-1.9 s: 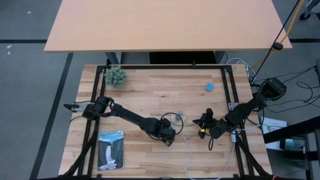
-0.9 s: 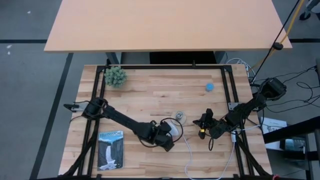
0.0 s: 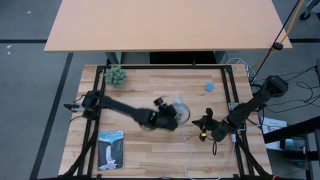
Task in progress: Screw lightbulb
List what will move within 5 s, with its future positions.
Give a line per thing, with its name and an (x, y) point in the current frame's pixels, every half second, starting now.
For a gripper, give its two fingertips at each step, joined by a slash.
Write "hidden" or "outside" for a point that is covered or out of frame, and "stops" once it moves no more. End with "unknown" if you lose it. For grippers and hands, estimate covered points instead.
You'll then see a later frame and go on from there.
white light bulb: (178, 105) (191, 98) (190, 110) (189, 113) (188, 109) (186, 108) (185, 108) (183, 108) (186, 110) (203, 110) hidden
robot's left gripper: (172, 104)/(175, 109) (189, 99)/(189, 103) (187, 110)/(187, 116) (187, 113)/(186, 118) (186, 109)/(186, 114) (185, 108)/(185, 113) (184, 108)/(184, 113) (183, 108)/(184, 114) (182, 108)/(182, 115) (182, 108)/(182, 115) (181, 102)/(182, 109)
robot's right gripper: (192, 122)/(192, 122) (190, 120)/(190, 120) (202, 118)/(202, 118) (195, 112)/(195, 112) (193, 112)/(193, 112) (192, 111)/(192, 111) (191, 112)/(191, 112) (191, 112)/(191, 112) (189, 114)/(189, 114) (189, 114)/(189, 114) (202, 110)/(202, 110)

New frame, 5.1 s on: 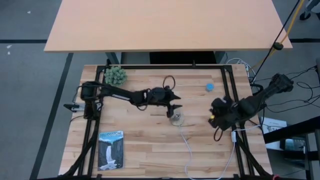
white light bulb: hidden hidden (216, 107) hidden hidden hidden (192, 102) (184, 109) (178, 113) (176, 111) (176, 110)
robot's left gripper: (181, 99)/(182, 106) (167, 94)/(170, 100) (160, 100)/(163, 106) (160, 100)/(163, 106) (159, 102)/(163, 108) (159, 102)/(162, 108) (160, 103)/(163, 109) (163, 103)/(165, 110) (165, 103)/(167, 109) (167, 104)/(169, 111) (168, 106)/(170, 112)
robot's right gripper: (209, 110)/(209, 110) (219, 113)/(220, 113) (217, 113)/(220, 112) (217, 114)/(219, 111) (209, 120)/(211, 113) (202, 115)/(204, 111) (185, 107)/(188, 103) (175, 116)/(176, 112) stops

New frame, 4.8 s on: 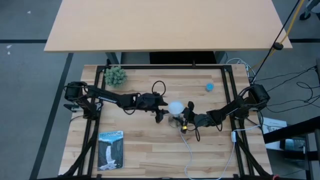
robot's left gripper: (168, 105)/(170, 111) (169, 106)/(171, 113) (170, 106)/(171, 113) (168, 110)/(169, 117) (170, 118)/(170, 123) (170, 109)/(170, 109) (174, 111)/(174, 111) stops

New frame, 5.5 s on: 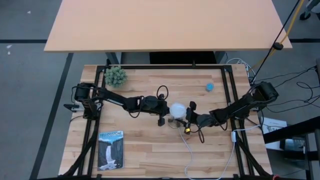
white light bulb: (178, 111) (178, 112) (178, 113) (178, 113) (178, 113) (177, 114) (176, 114) (176, 114) (175, 114) (176, 116) (176, 124)

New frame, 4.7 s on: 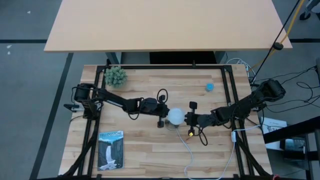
white light bulb: (176, 116) (176, 129) (177, 169) (174, 172) (176, 171) (178, 170) (179, 167) (184, 154) (184, 152) (183, 151) hidden
robot's left gripper: (175, 113)/(175, 113) (175, 112)/(175, 112) (174, 109)/(174, 109) (173, 107)/(173, 107) (167, 109)/(167, 109) (162, 123)/(162, 123) (158, 136)/(158, 136) (153, 143)/(153, 143) stops
robot's right gripper: (178, 117)/(178, 117) (178, 117)/(178, 117) (181, 111)/(181, 111) (187, 116)/(187, 116) (191, 126)/(191, 126) (189, 152)/(189, 152) (181, 176)/(181, 176) (176, 162)/(176, 162) (186, 167)/(186, 167) (183, 163)/(186, 161) (178, 156)/(185, 153)

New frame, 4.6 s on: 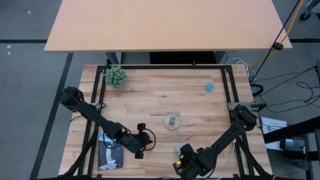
white light bulb: (183, 151) hidden hidden hidden hidden (185, 115) (196, 102) (181, 107) (166, 101) (172, 100) (178, 106)
robot's left gripper: (153, 142)/(153, 142) (153, 142)/(153, 142) (153, 142)/(153, 142) (153, 141)/(153, 141) (155, 136)/(155, 136) (155, 139)/(155, 139) (160, 130)/(160, 130) (161, 124)/(161, 124) (158, 131)/(158, 131) (158, 129)/(158, 129) (159, 121)/(159, 121)
robot's right gripper: (182, 161)/(186, 159) (177, 153)/(184, 151) (176, 142)/(182, 139) (176, 138)/(180, 135) (172, 128)/(177, 125) (180, 115)/(184, 112) (192, 101)/(196, 99) (172, 118)/(176, 114) (154, 107)/(157, 102) (170, 99)/(171, 95) (181, 115)/(180, 110)

